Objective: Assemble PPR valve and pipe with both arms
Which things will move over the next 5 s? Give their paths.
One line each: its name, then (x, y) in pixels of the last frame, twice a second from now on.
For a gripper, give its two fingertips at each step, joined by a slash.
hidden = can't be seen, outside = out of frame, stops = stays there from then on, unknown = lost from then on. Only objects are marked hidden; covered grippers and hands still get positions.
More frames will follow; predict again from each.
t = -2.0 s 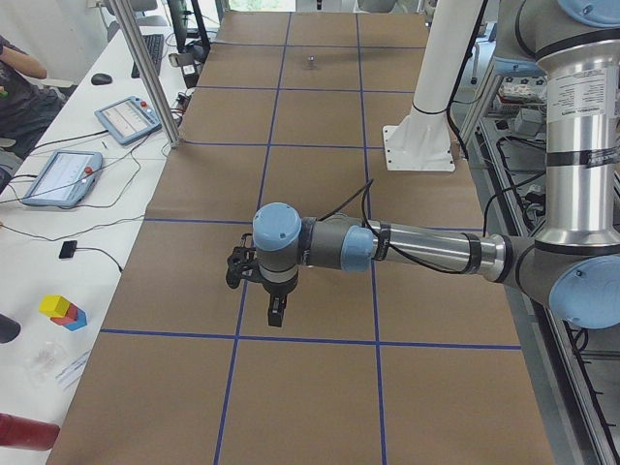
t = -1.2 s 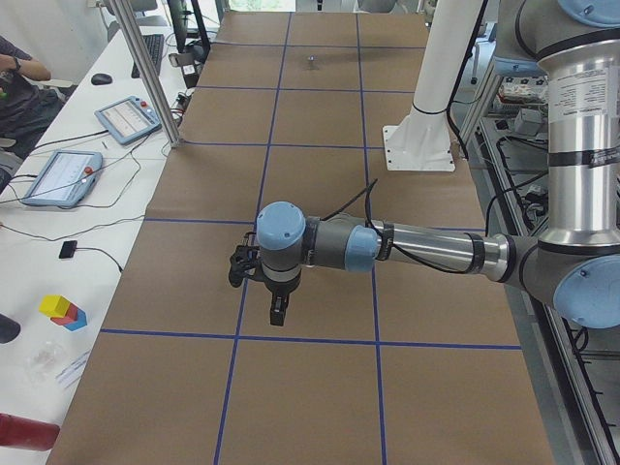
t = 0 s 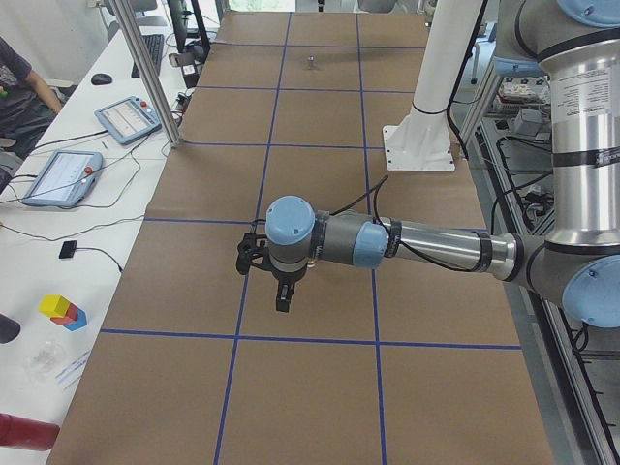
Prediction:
white and brass PPR valve: (310, 255) (310, 255) (310, 255) (310, 255) (310, 255) (310, 255) (310, 255) (310, 255) (309, 219) (308, 178) (301, 148)
robot's left gripper: (285, 304)/(292, 270) (283, 301)/(291, 267) (279, 276)/(285, 245) (292, 261)/(297, 235) (304, 257)/(309, 234) (310, 259)/(314, 237) (309, 259)/(313, 240) (310, 254)/(311, 245) (309, 240)/(311, 231) (304, 180)/(305, 172) (309, 138)/(309, 132)

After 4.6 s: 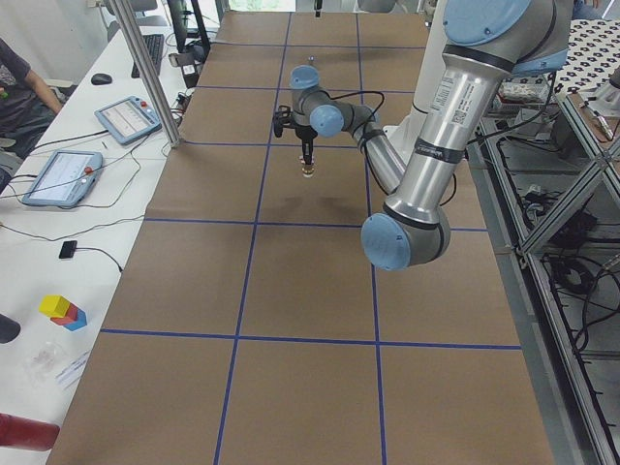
white and brass PPR valve: (308, 167) (298, 141) (290, 127) (287, 132) (286, 135) stops
robot's left gripper: (308, 165)/(308, 158) (304, 130)/(304, 124) (290, 123)/(290, 118) (288, 129)/(288, 124) (288, 131)/(288, 126) (288, 132)/(288, 126) (288, 132)/(288, 127) (288, 133)/(288, 128) (288, 134)/(288, 128) (289, 133)/(289, 120) (296, 141)/(297, 124)
robot's right gripper: (317, 16)/(316, 9) (317, 16)/(315, 9) (317, 16)/(315, 9) (317, 16)/(315, 9) (317, 16)/(316, 9) (317, 16)/(316, 9) (317, 16)/(316, 10) (317, 17)/(316, 10) (317, 17)/(316, 10) (317, 18)/(316, 11) (316, 34)/(317, 26)

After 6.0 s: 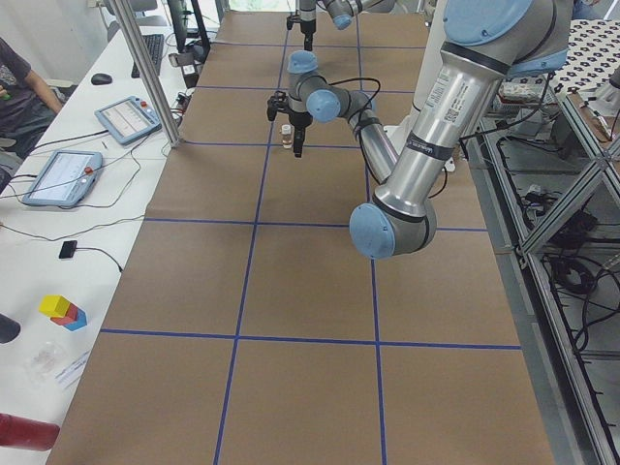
robot's left gripper: (298, 157)/(302, 139) (298, 157)/(301, 139) (298, 158)/(301, 139) (298, 158)/(301, 139) (298, 157)/(301, 139) (294, 163)/(299, 144) (292, 175)/(298, 157) (291, 182)/(298, 164) stops
robot's right gripper: (308, 59)/(310, 50) (309, 61)/(311, 53) (310, 62)/(311, 54) (311, 62)/(311, 58) (309, 60)/(309, 57) (294, 59)/(296, 57) (282, 79)/(285, 76) (283, 103)/(286, 99) (286, 113)/(289, 109) (285, 117)/(289, 113) (284, 119)/(287, 115)

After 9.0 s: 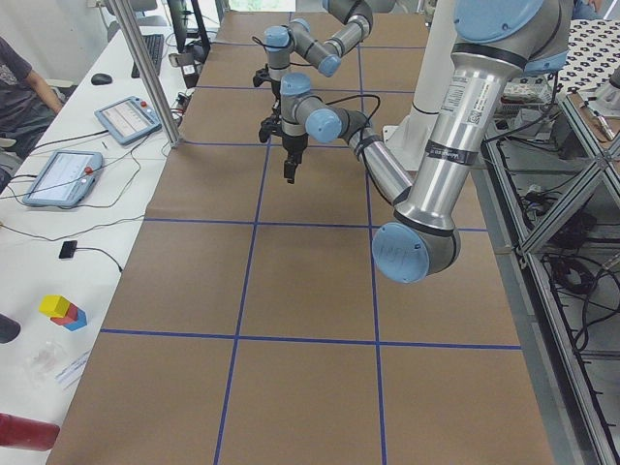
robot's left gripper: (291, 183)/(298, 165) (291, 182)/(298, 164) (292, 180)/(299, 162) (288, 181)/(295, 162) (281, 205)/(292, 185) (277, 239)/(290, 215) (280, 265)/(291, 237) (271, 288)/(283, 258) (274, 290)/(285, 260) (275, 287)/(286, 256) (275, 285)/(286, 254)
robot's right gripper: (283, 122)/(286, 118) (281, 124)/(288, 114) (279, 117)/(289, 106) (289, 83)/(297, 73) (296, 49)/(297, 38) (305, 17)/(306, 8) (309, 13)/(310, 5) stops

